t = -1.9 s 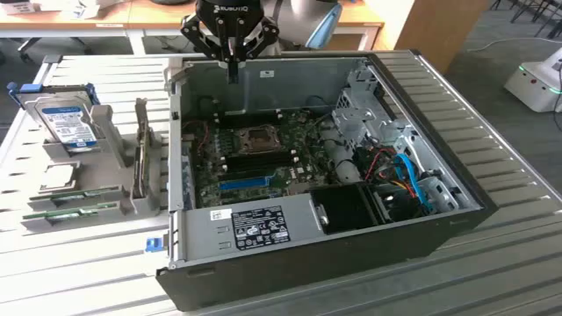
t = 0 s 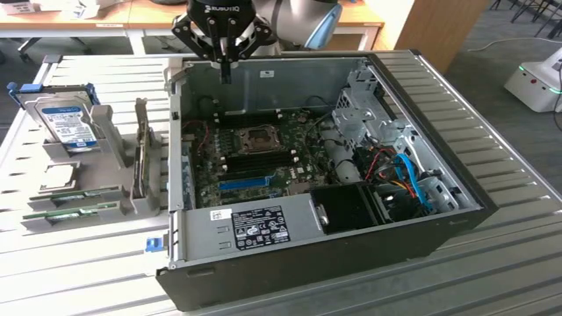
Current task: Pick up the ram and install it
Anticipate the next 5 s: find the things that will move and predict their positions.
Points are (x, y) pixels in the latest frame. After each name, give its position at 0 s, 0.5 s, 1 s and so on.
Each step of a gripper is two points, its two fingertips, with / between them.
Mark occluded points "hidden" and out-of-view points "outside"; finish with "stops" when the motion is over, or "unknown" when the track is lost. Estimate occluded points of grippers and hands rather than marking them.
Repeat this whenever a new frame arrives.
black Robotiq gripper: (224, 83)/(228, 83) (215, 83)/(220, 83) (205, 84)/(209, 84) (193, 84)/(198, 84) (181, 85)/(187, 85) (169, 86)/(175, 86) (157, 86)/(163, 86) (145, 87)/(151, 87) (134, 88)/(140, 88) (122, 88)/(129, 88) (111, 89)/(117, 89)

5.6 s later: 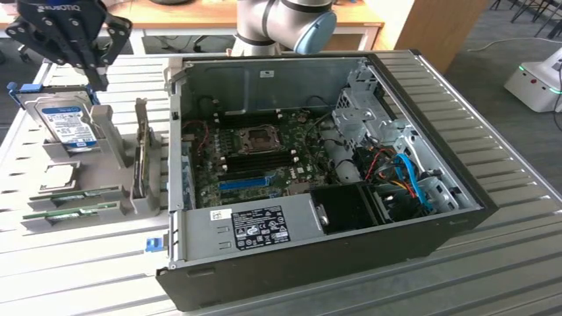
black Robotiq gripper: (97, 90)/(104, 90) (87, 91)/(93, 91) (77, 91)/(83, 91) (67, 92)/(73, 92) (57, 92)/(64, 92) (47, 93)/(54, 93) (38, 93)/(45, 93) (29, 94)/(36, 94) stops

